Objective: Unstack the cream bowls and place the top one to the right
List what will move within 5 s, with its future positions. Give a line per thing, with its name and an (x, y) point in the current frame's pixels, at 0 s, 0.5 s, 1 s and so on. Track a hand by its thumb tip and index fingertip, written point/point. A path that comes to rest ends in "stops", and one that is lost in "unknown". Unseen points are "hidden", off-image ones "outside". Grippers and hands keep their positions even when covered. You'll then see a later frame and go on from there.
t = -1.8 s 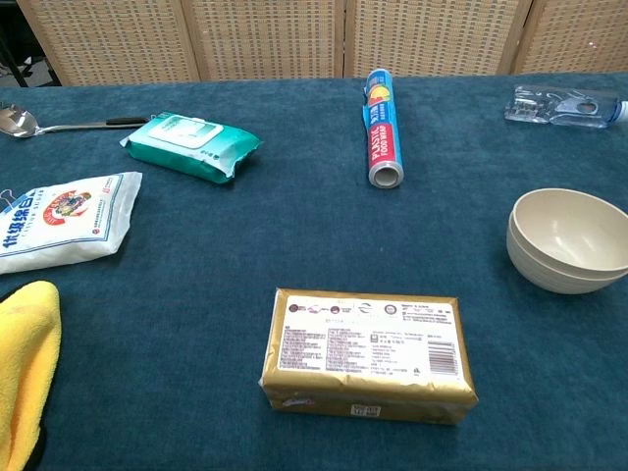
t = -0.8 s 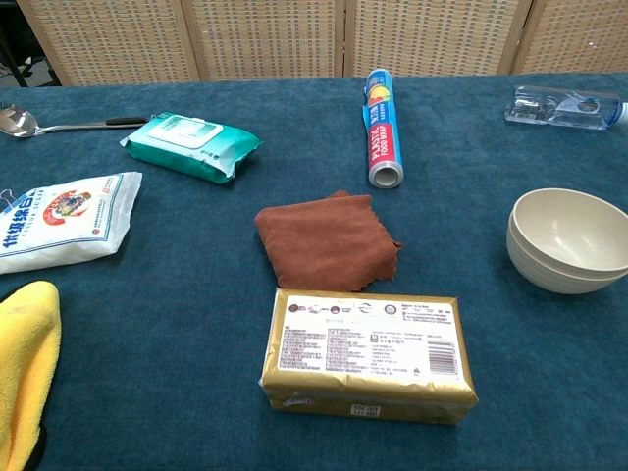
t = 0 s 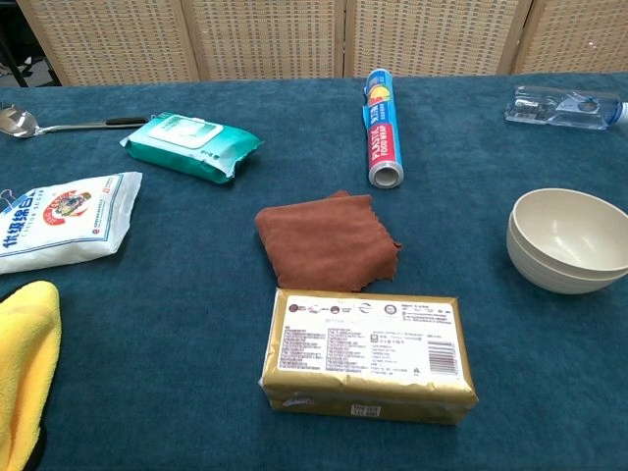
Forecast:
black robot hand: outside outside outside outside outside outside (626, 291)/(626, 255) (626, 290)/(616, 253) (617, 287)/(593, 250) (603, 287)/(576, 249) (596, 285)/(570, 249)

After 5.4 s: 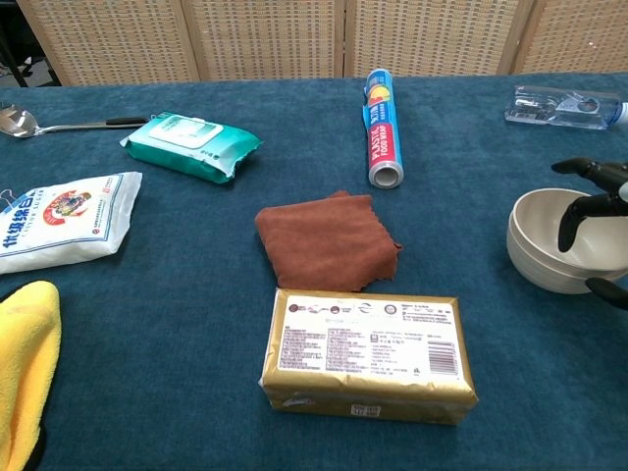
cream bowl: (572, 236) (573, 236) (575, 233) (575, 234) (572, 231) (572, 230) (572, 230) (575, 223) (583, 188) (588, 134) (608, 110)
black robot hand: (588, 283)/(563, 248) (595, 275)/(571, 243) (608, 272)/(585, 240) (614, 276)/(591, 244) (617, 267)/(603, 250) (621, 262)/(612, 251) (626, 260)/(620, 251) (626, 241)/(625, 230) (626, 200)/(626, 189) outside outside

